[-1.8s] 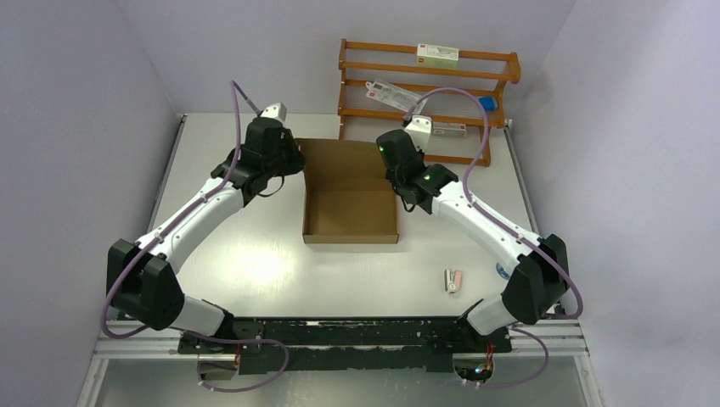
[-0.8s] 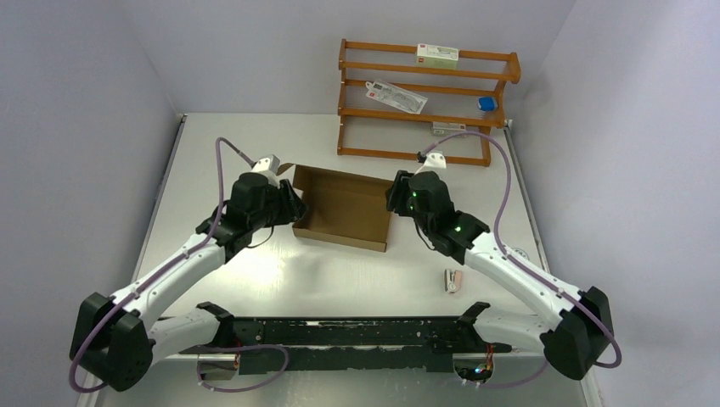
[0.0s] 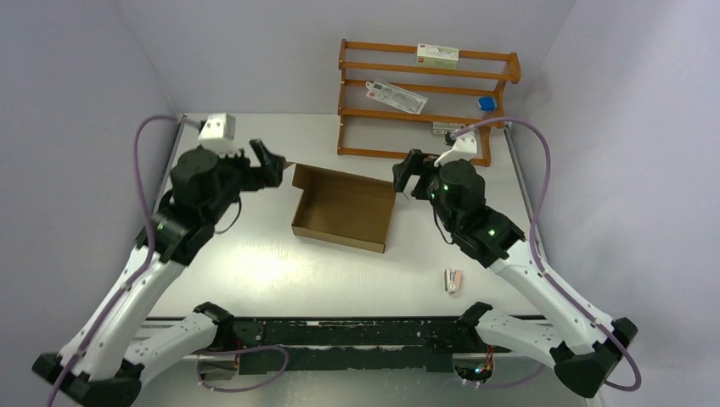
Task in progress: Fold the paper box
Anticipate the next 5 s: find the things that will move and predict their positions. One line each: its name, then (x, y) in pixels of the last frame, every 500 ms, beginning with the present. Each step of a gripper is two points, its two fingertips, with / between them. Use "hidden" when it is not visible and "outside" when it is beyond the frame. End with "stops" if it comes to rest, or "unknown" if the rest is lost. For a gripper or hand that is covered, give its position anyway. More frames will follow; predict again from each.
brown cardboard box: (343, 207) (343, 207) (339, 215) (339, 220) (341, 221) (344, 221) (345, 221) (348, 216) stops
robot's left gripper: (252, 159)/(285, 158) (280, 141)/(310, 142) (289, 191)/(311, 194) (285, 219)/(307, 220) (286, 237)/(302, 236) (298, 228)/(312, 228) (291, 220)/(308, 219) (302, 228)/(314, 227) (299, 214)/(317, 212) (246, 179)/(277, 176) (227, 190)/(261, 189)
robot's right gripper: (396, 165)/(429, 169) (385, 168)/(417, 170) (382, 192)/(413, 192) (380, 214)/(409, 214) (379, 228)/(405, 227) (381, 227)/(405, 225) (388, 214)/(410, 214) (385, 223)/(400, 223) (384, 219)/(402, 219) (363, 224)/(389, 211) (345, 260)/(359, 230)

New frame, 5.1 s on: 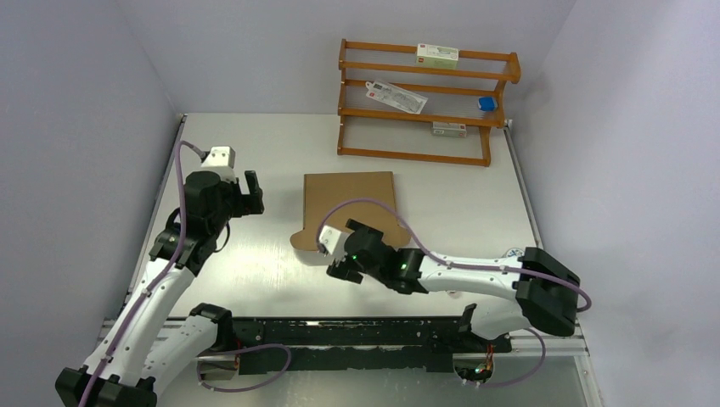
brown cardboard box: (350, 211) (350, 211) (350, 207) (336, 193) (339, 194) (340, 192) (339, 198) stops
robot's left gripper: (225, 191)/(260, 190) (222, 190)/(257, 189) (222, 190)/(257, 189) (226, 185)/(260, 186) (213, 163)/(251, 166) (234, 174)/(268, 182) (244, 176)/(276, 184) (251, 173)/(282, 181) (258, 163)/(284, 173) (267, 160)/(285, 168) (276, 164)/(287, 169)
robot's right gripper: (345, 261)/(358, 232) (350, 250)/(357, 225) (353, 234)/(355, 229) (344, 205)/(344, 205) (355, 183)/(355, 183) (352, 176)/(352, 176) (347, 187)/(350, 170) (360, 178)/(382, 151) (391, 193)/(416, 177) (394, 187)/(403, 182) (396, 186)/(397, 185)

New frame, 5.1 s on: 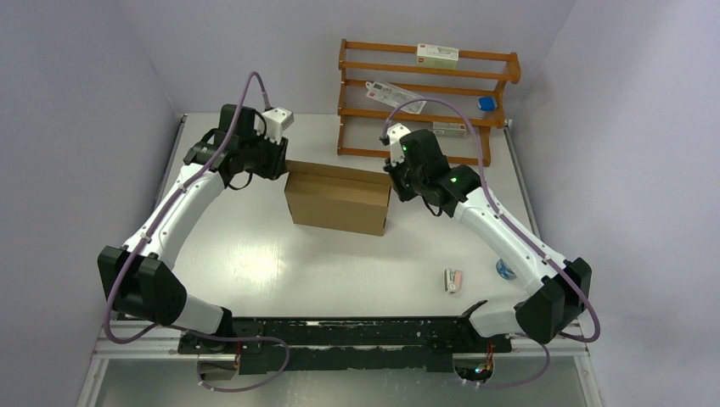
robot's left gripper: (278, 166)/(286, 170) (286, 169)/(287, 169) (289, 172)/(289, 172) (291, 173)/(292, 173) (291, 174)/(292, 174) (291, 174)/(292, 174) (291, 174)/(292, 174) (292, 175)/(292, 175) (292, 176)/(292, 176) (292, 180)/(292, 180) (289, 186)/(293, 185)

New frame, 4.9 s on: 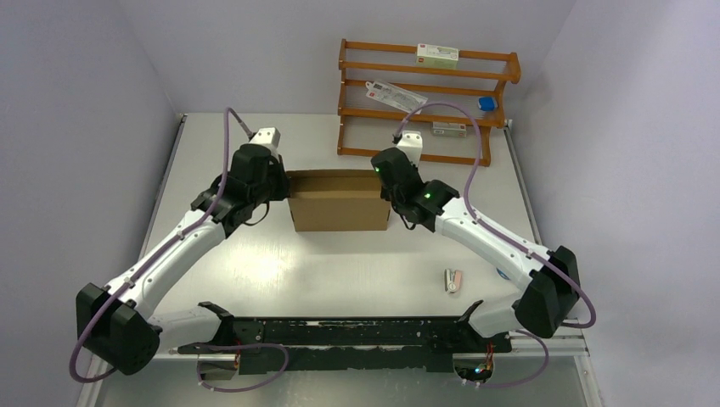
brown cardboard box: (339, 200) (335, 208) (334, 212) (334, 212) (335, 214) (335, 217) (333, 221) (333, 222) (333, 223) (334, 219) (338, 212)
robot's left gripper: (291, 184)/(292, 184) (284, 192)/(305, 192) (273, 184)/(299, 183) (272, 185)/(292, 182) (283, 197)/(290, 196) (282, 198)/(293, 197) (272, 194)/(290, 189) (267, 206)/(287, 198) (270, 222)/(287, 208) (281, 223)/(288, 216) (284, 205)/(294, 200)
robot's right gripper: (390, 183)/(391, 183) (376, 187)/(389, 188) (366, 180)/(390, 183) (376, 169)/(395, 177) (379, 180)/(388, 184) (382, 185)/(389, 187) (381, 184)/(387, 187) (380, 184)/(388, 186) (379, 184)/(386, 186) (378, 185)/(386, 187) (385, 190)/(393, 192)

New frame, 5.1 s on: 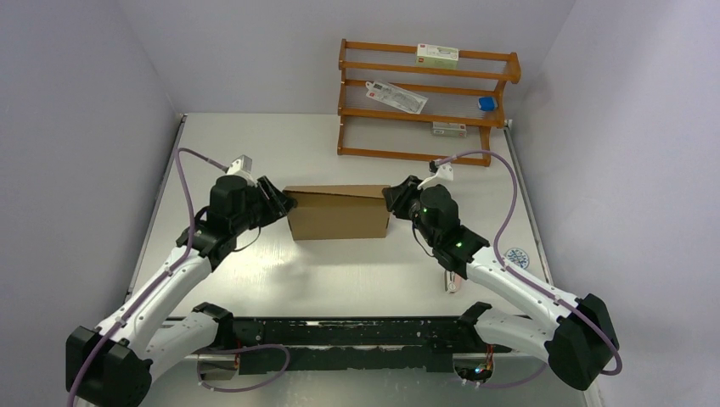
robot's left gripper: (283, 206)/(295, 201) (275, 188)/(291, 180) (285, 197)/(291, 192) (286, 200)/(291, 197) (282, 203)/(289, 200) (284, 205)/(290, 202) (287, 202)/(292, 200) (289, 196)/(292, 194) stops

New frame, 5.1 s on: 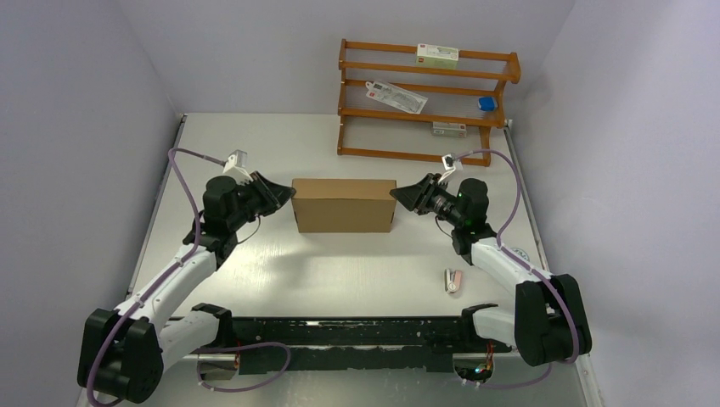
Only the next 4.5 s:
brown cardboard box: (344, 205) (344, 202) (343, 201) (343, 202) (343, 200) (343, 200) (343, 200) (346, 200) (349, 209) (353, 218)
robot's left gripper: (289, 193)/(292, 192) (292, 194)/(295, 193) (290, 193)/(293, 191) (278, 195)/(293, 190) (253, 171)/(280, 167) (238, 180)/(271, 179) (229, 181)/(262, 178) (228, 181)/(260, 178) (217, 180)/(250, 176) (212, 183)/(246, 178)
robot's right gripper: (394, 195)/(399, 195) (393, 192)/(398, 192) (393, 188)/(397, 188) (391, 188)/(410, 189) (382, 176)/(407, 166) (343, 194)/(354, 165) (341, 208)/(345, 179) (346, 210)/(349, 185) (355, 223)/(356, 200) (360, 259)/(359, 229)

